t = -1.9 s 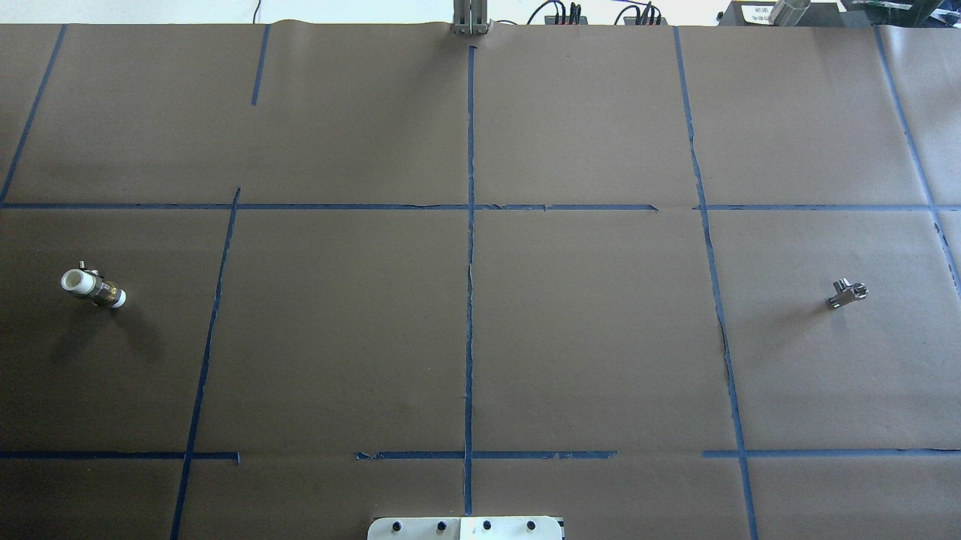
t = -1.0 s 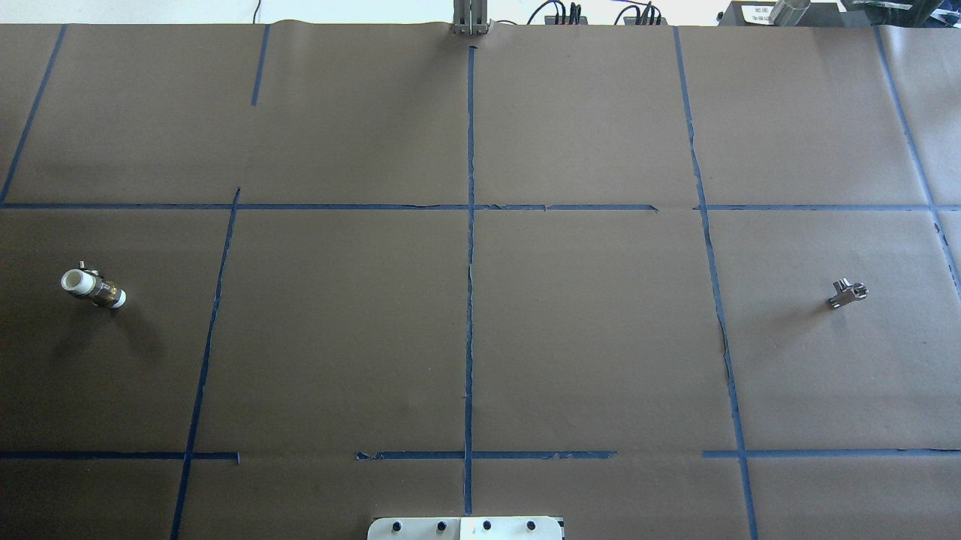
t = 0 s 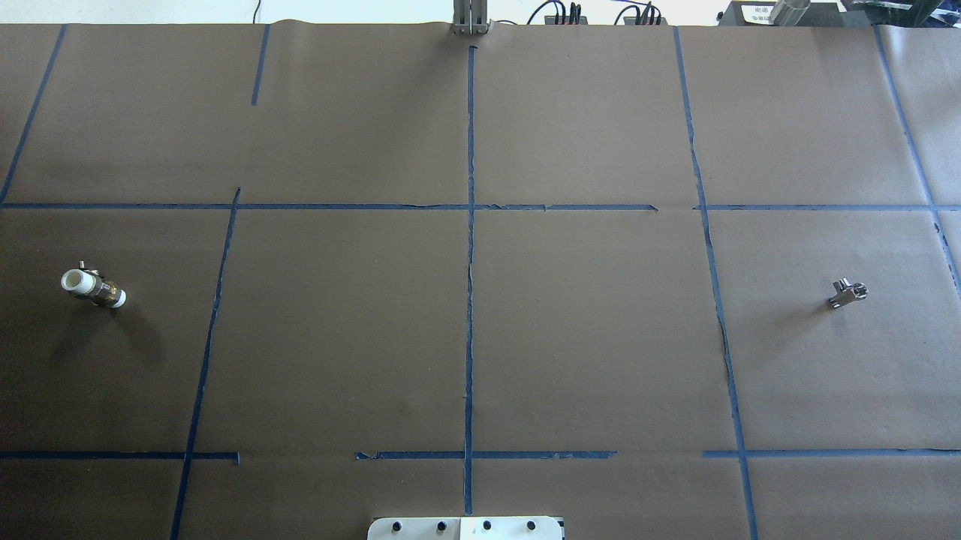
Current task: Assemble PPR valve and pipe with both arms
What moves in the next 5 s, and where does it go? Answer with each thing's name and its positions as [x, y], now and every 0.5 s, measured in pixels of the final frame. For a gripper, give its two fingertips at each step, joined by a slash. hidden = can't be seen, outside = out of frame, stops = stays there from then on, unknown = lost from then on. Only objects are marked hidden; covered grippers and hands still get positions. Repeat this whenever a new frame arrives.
white and brass PPR valve: [95, 289] [95, 289] [95, 289] [95, 289] [95, 289] [95, 289] [98, 288] [120, 272] [183, 251] [301, 248] [436, 268]
robot's left gripper: outside [29, 278]/[90, 282] [48, 276]/[107, 280] [53, 273]/[111, 277] [51, 276]/[110, 279] [62, 278]/[105, 280] [77, 278]/[99, 279] [93, 263]/[116, 264] [168, 226]/[192, 225] [318, 242]/[341, 235] [428, 261]/[450, 253]

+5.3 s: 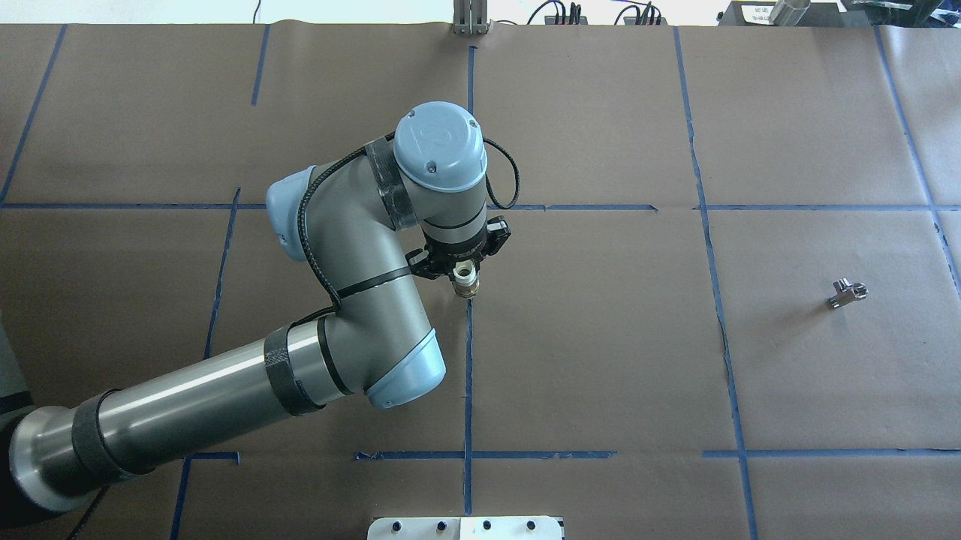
robot's left gripper: [451, 272]/[473, 263] [455, 280]/[476, 272] [445, 284]/[484, 270] [406, 287]/[466, 273] [235, 256]/[298, 267] outside/[47, 221] outside outside stops
robot's right gripper: outside outside outside outside outside outside [947, 260]/outside [861, 280]/[913, 273] [816, 282]/[867, 278] [819, 289]/[870, 286] [821, 293]/[870, 289]

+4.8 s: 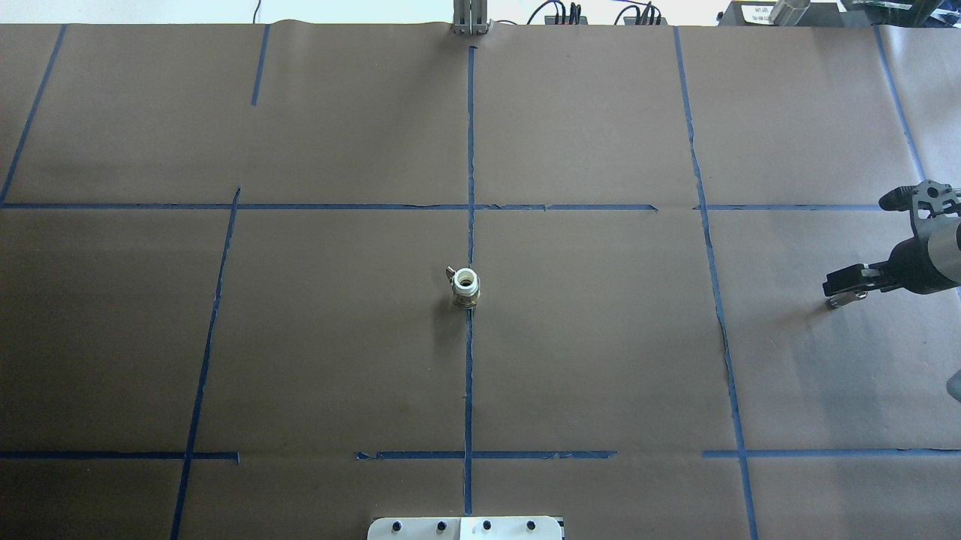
chrome tee pipe fitting: [847, 294] [847, 294] [838, 287] [803, 275] [691, 249] [588, 229] [530, 241] [482, 258] [465, 271] [464, 274] hidden
robot's right gripper: [820, 292]/[871, 288] [825, 296]/[863, 293] [833, 298]/[849, 297] [799, 275]/[815, 274] [706, 230]/[724, 233] [562, 227]/[581, 236] [495, 244]/[513, 256] [467, 255]/[484, 267] [461, 268]/[478, 279] [450, 266]/[467, 276] [445, 264]/[461, 274]

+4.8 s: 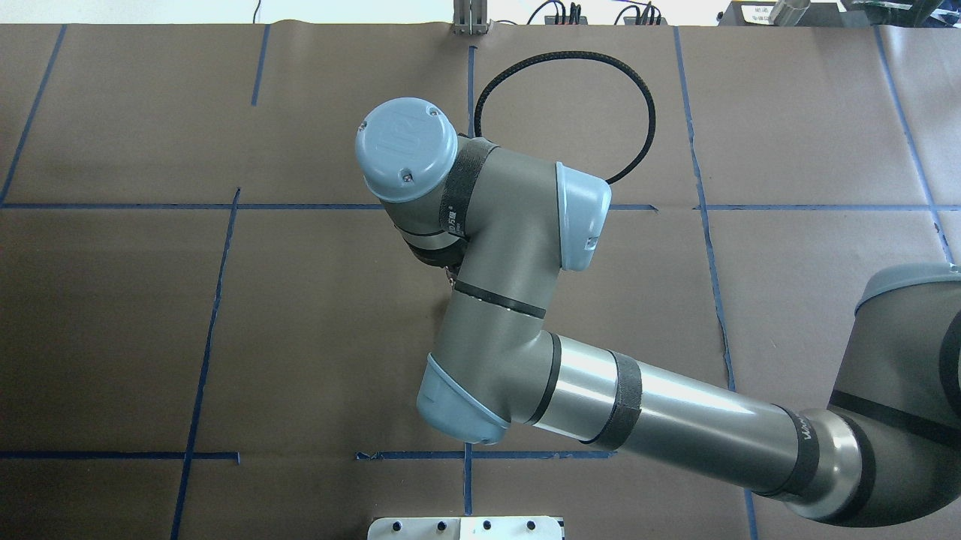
robot's right gripper: [444, 264]/[461, 274] [447, 265]/[463, 275] [450, 266]/[467, 276] [453, 265]/[469, 275] [456, 267]/[473, 277] [454, 275]/[470, 285] [458, 278]/[474, 288] [459, 277]/[475, 287] [452, 273]/[485, 292] [442, 260]/[495, 289] [505, 218]/[563, 234]

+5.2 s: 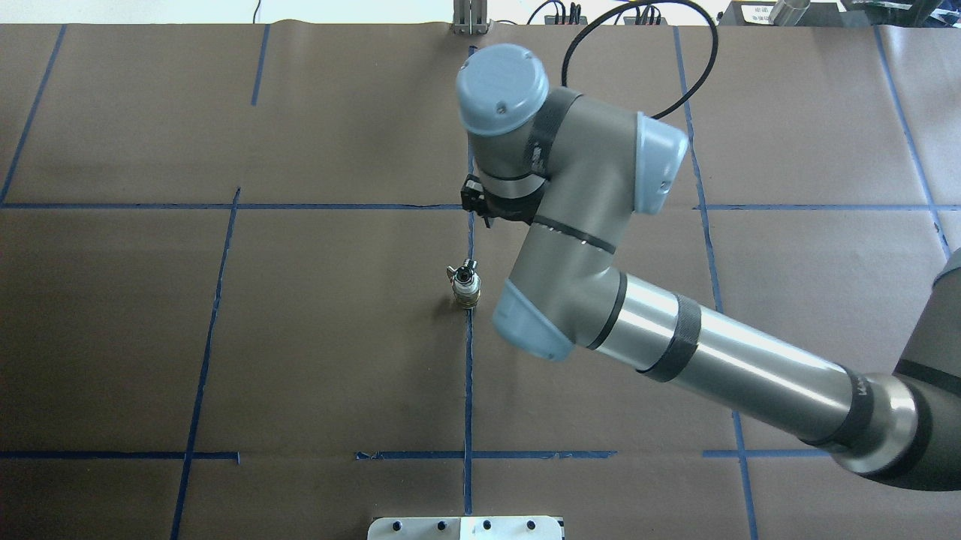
robot's right gripper: [543, 199]/[603, 211] [716, 164]/[779, 161] [899, 198]/outside outside outside outside outside outside outside outside outside

